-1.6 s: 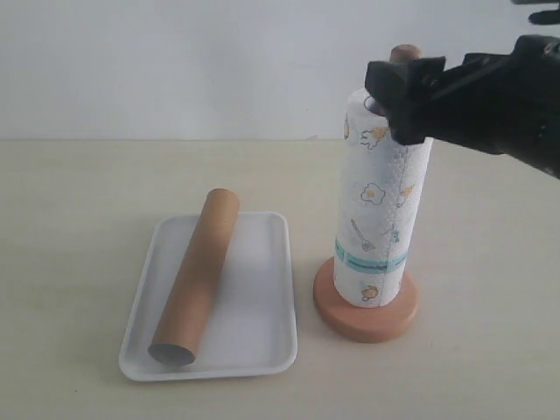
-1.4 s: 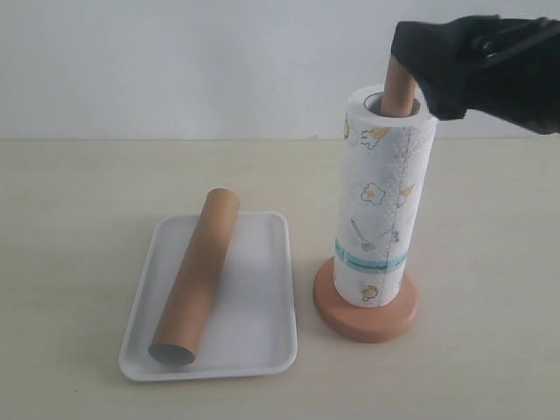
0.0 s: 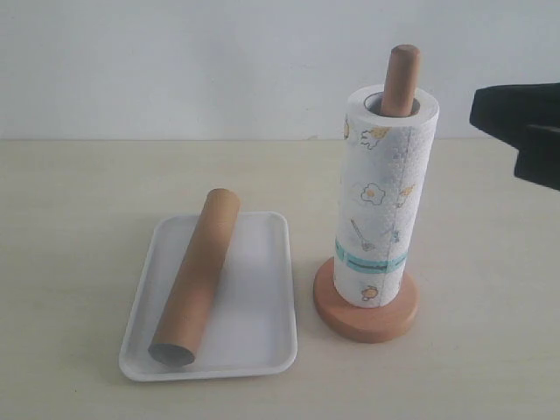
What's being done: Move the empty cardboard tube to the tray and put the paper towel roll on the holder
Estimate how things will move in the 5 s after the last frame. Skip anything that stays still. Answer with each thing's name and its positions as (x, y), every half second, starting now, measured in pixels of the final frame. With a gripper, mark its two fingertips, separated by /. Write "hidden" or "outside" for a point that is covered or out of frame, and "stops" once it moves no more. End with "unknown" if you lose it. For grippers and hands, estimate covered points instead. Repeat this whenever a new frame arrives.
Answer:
robot's right gripper: (475, 102)/(477, 102) (475, 102)/(477, 102) outside outside outside outside outside outside stops

